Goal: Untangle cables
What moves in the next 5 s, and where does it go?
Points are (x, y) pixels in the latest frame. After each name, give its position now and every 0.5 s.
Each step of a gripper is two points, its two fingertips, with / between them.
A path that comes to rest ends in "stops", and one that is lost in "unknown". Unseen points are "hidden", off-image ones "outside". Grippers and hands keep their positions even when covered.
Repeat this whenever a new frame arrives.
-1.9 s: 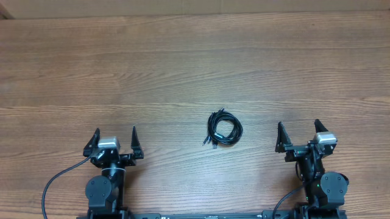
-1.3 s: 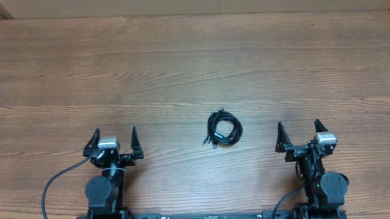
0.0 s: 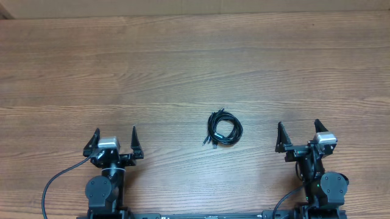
robot's right gripper: (281, 123)/(314, 120) (281, 123)/(314, 120) (261, 135)/(281, 124) (272, 139)/(300, 118) (283, 124)/(315, 120) (266, 120)/(283, 128) (247, 120)/(263, 126) (240, 124)/(253, 128) (239, 128)/(250, 132) (241, 130)/(242, 131) (235, 132)/(235, 132)

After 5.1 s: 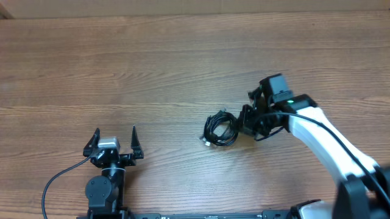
black USB cable: (221, 129) (237, 133) (235, 145) (234, 150) (234, 150) (225, 152) (211, 134) (197, 131) stops
thin black coiled cable: (220, 129) (236, 133) (235, 145) (234, 150) (233, 150) (224, 152) (211, 135) (197, 131) stops
robot's left gripper: (100, 129)/(134, 128) (100, 129)/(134, 127) (130, 126)/(159, 136) (135, 127)/(163, 140) (136, 127)/(163, 140) (136, 127)/(163, 140) (140, 125)/(167, 141) (142, 125)/(160, 138) (147, 129)/(163, 139) (141, 127)/(164, 125) (159, 123)/(178, 111)
robot's right gripper: (233, 128)/(233, 128) (226, 123)/(226, 123) (246, 134)/(264, 140) (229, 153)/(253, 156) (233, 158)/(250, 162) (238, 159)/(241, 160) (213, 128)/(214, 128) (204, 118)/(206, 119) (210, 118)/(238, 124) (210, 116)/(237, 122) (212, 118)/(233, 123)

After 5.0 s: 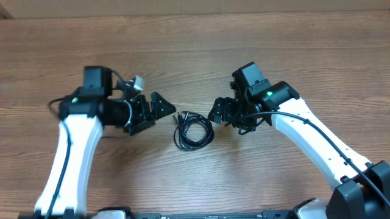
black USB cable: (194, 131) (194, 131) (194, 131) (196, 129) (202, 124) (201, 119) (189, 114) (203, 96) (240, 87) (222, 80) (212, 67)
thin black coiled cable: (194, 131) (194, 131) (194, 131) (196, 130) (201, 127) (201, 123) (190, 120) (192, 105) (224, 95) (214, 99) (193, 95)
robot's left gripper: (157, 122)/(176, 110) (169, 134)/(193, 128) (151, 133)/(178, 126) (149, 134)/(176, 126) (155, 132)/(181, 125) (173, 127)/(195, 119) (167, 125)/(190, 116) (155, 126)/(180, 118) (147, 127)/(173, 117) (179, 116)/(199, 106) (158, 122)/(183, 110)
robot's right gripper: (211, 118)/(233, 124) (215, 120)/(234, 124) (211, 124)/(223, 126) (207, 127)/(214, 128) (204, 124)/(204, 124) (187, 107)/(187, 107) (186, 98)/(186, 98) (213, 64)/(213, 64) (265, 63)/(265, 63) (223, 44)/(223, 44) (231, 29)/(231, 29)

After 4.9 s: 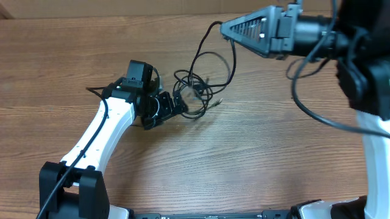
black USB cable: (210, 68) (227, 61) (272, 40) (297, 54) (310, 67) (278, 71) (245, 75) (244, 76) (244, 77) (240, 81) (233, 88)
thin black coiled cable: (194, 94) (180, 103) (167, 105) (177, 100) (185, 96) stops
robot's left gripper: (163, 120)/(187, 109) (138, 125)/(165, 114) (119, 130)/(145, 116) (150, 121)/(174, 114) (176, 99)/(199, 92) (202, 111)/(214, 79) (219, 122)/(230, 90) (226, 104)/(229, 94) (225, 109)/(230, 89) (229, 99)/(230, 93) (226, 109)/(233, 85)
robot's right gripper: (225, 30)/(225, 30) (271, 5)/(271, 5) outside outside (329, 1)/(329, 1) (285, 16)/(285, 16) (268, 14)/(268, 14) (262, 16)/(262, 16) (262, 20)/(262, 20) (250, 26)/(250, 26) (241, 35)/(241, 35)

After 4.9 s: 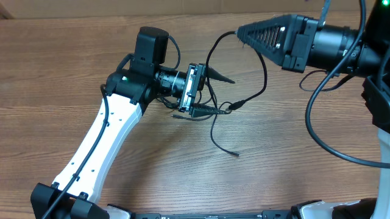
black USB cable: (233, 87) (232, 90) (232, 81) (241, 76) (227, 70) (191, 55) (188, 36) (160, 22) (83, 23) (48, 37) (44, 53)
robot's left gripper: (226, 110)/(233, 82) (228, 100)/(230, 96) (229, 97)/(229, 97) (229, 66)/(229, 66) (258, 46)/(258, 46) (173, 20)/(174, 20) outside outside outside (38, 24)/(53, 18) (62, 31)/(90, 22)
robot's right gripper: (241, 34)/(241, 34) (240, 41)/(240, 41) (240, 44)/(241, 43) (279, 36)/(294, 41) (301, 43)/(320, 55) (300, 48)/(322, 58) (300, 51)/(321, 61) (301, 52)/(324, 62) (300, 50)/(323, 60) (299, 48)/(322, 59) (284, 51)/(307, 59)

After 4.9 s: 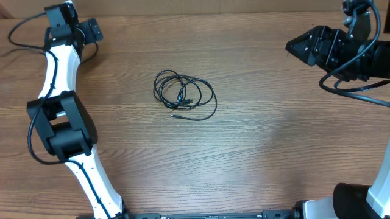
black USB cable: (44, 52) (43, 57) (41, 61) (41, 61) (41, 61) (41, 64) (47, 64) (52, 62) stops
robot's left gripper: (67, 34)/(94, 26) (69, 54)/(88, 47) (69, 66)/(93, 64) (75, 61)/(94, 64) (81, 62)/(93, 63) (90, 66)/(91, 66) (110, 25)/(110, 25) (121, 15)/(137, 18) (72, 46)/(99, 49) (82, 62)/(105, 69) (95, 65)/(95, 65)
robot's right gripper: (287, 49)/(310, 59) (270, 57)/(296, 62) (270, 57)/(296, 63) (270, 57)/(296, 63) (270, 57)/(296, 63) (270, 57)/(297, 63) (270, 57)/(297, 63) (270, 57)/(297, 63) (267, 63)/(293, 69) stops

